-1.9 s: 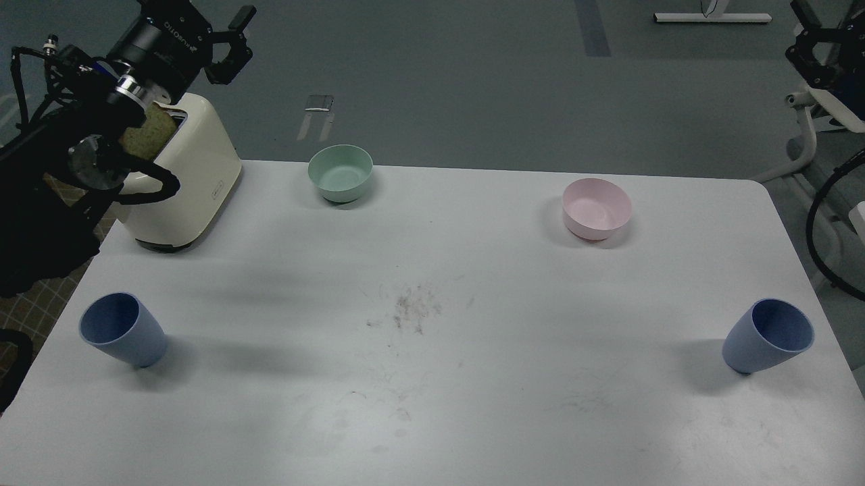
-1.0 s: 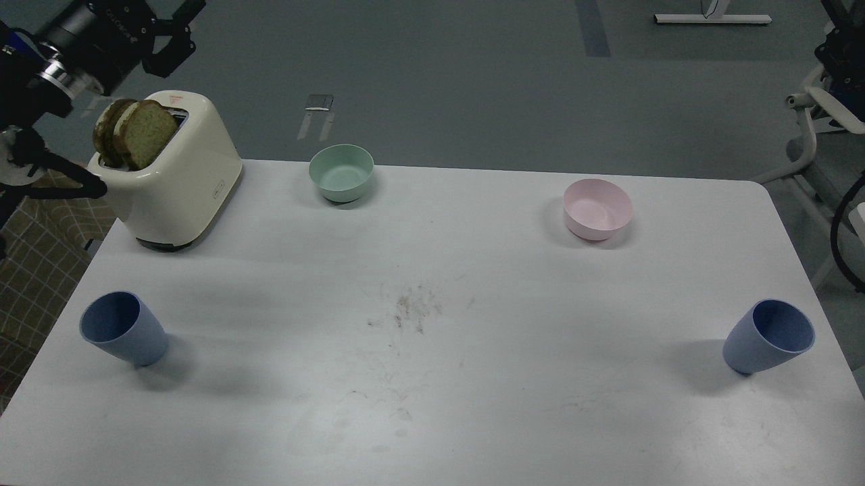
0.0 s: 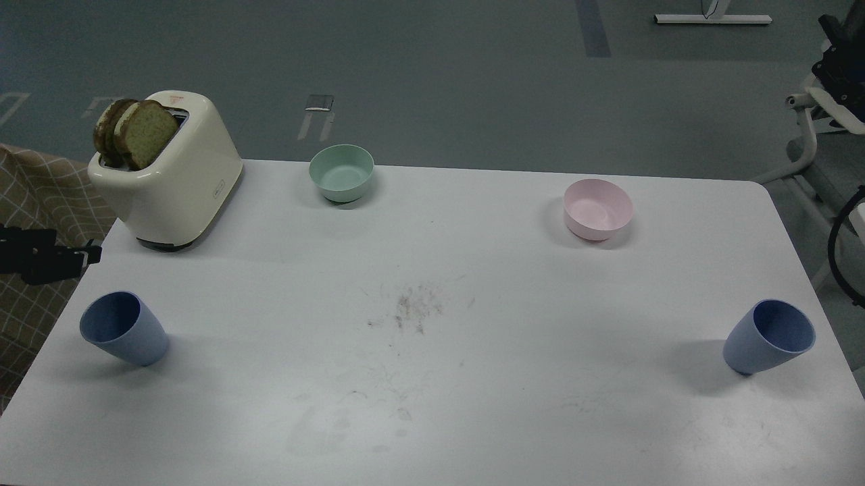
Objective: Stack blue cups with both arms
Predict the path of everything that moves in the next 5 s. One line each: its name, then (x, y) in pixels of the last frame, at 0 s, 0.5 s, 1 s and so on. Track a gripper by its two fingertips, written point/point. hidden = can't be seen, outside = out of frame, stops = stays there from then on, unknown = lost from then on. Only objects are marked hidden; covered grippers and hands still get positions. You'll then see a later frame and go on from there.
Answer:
blue cup: (124, 329) (124, 329) (124, 329) (123, 320) (230, 249) (352, 259) (418, 281) (434, 278) (439, 279) stops
robot's left gripper: (100, 247)/(57, 233) (88, 299)/(51, 284) (103, 308)/(88, 302) (97, 306)/(97, 306) (205, 218)/(205, 218) (405, 231)/(405, 231) (416, 257)/(416, 257) (431, 253)/(431, 253) (441, 267)/(425, 243) (458, 190)/(424, 172) outside
robot's right gripper: outside/(831, 13) outside/(824, 20) outside/(823, 22) outside/(824, 26) outside outside outside outside outside outside outside

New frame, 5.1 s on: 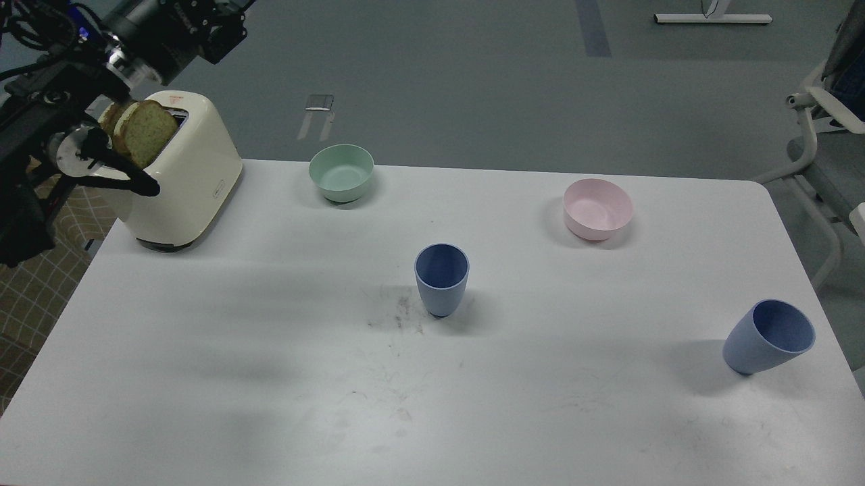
blue cup: (768, 336) (768, 336) (768, 336) (767, 336) (766, 336) (756, 314) (719, 162) (537, 160) (462, 237) (448, 243) (447, 255)
robot's left gripper: outside outside/(182, 25) outside/(188, 27) stops
robot's right gripper: outside (844, 210)/outside (805, 320)/(859, 321) (802, 327)/(828, 328) (777, 319)/(799, 320) (793, 322)/(793, 322) (779, 147)/(779, 147) (551, 128)/(551, 128) (484, 210)/(484, 210) (466, 219)/(466, 219) (456, 235)/(474, 221)

